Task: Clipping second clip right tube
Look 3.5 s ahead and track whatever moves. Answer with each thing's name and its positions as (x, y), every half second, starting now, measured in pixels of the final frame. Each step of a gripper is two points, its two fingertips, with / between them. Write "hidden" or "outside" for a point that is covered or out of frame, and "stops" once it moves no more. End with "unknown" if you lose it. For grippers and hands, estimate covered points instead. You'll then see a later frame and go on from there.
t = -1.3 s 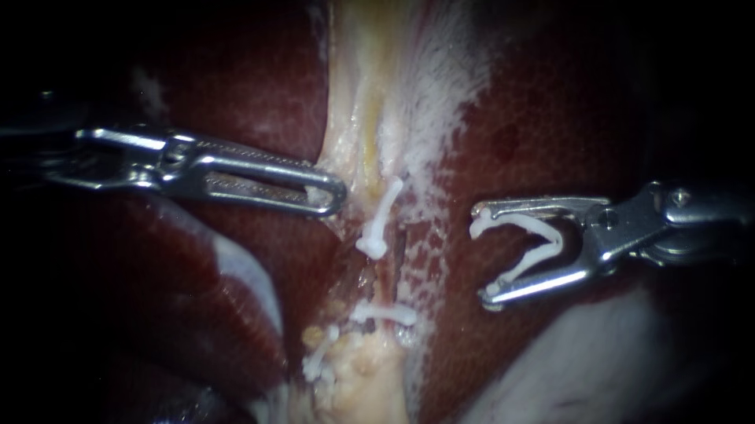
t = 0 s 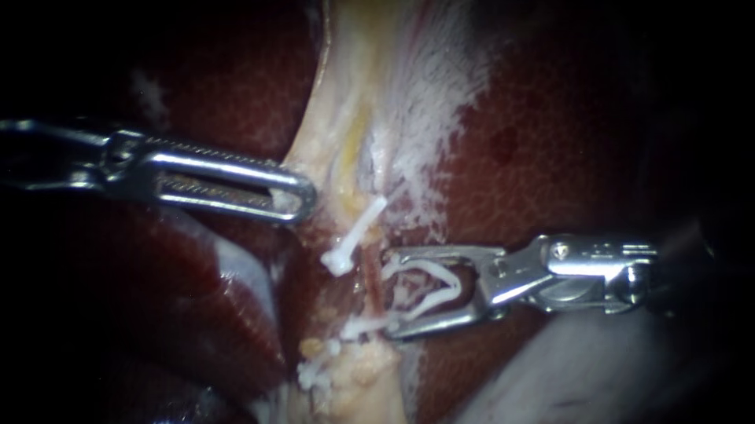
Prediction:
white surgical clip: (425, 290) (425, 291) (426, 292) (427, 293) (406, 302) (391, 312) (398, 321) (389, 318)
right gripper: (387, 256)/(388, 333) (388, 258)/(390, 334) (389, 260)/(391, 336) (390, 261)/(393, 337) (371, 270)/(368, 345) (358, 281)/(350, 353) (364, 298)/(357, 356) (355, 310)/(347, 336)

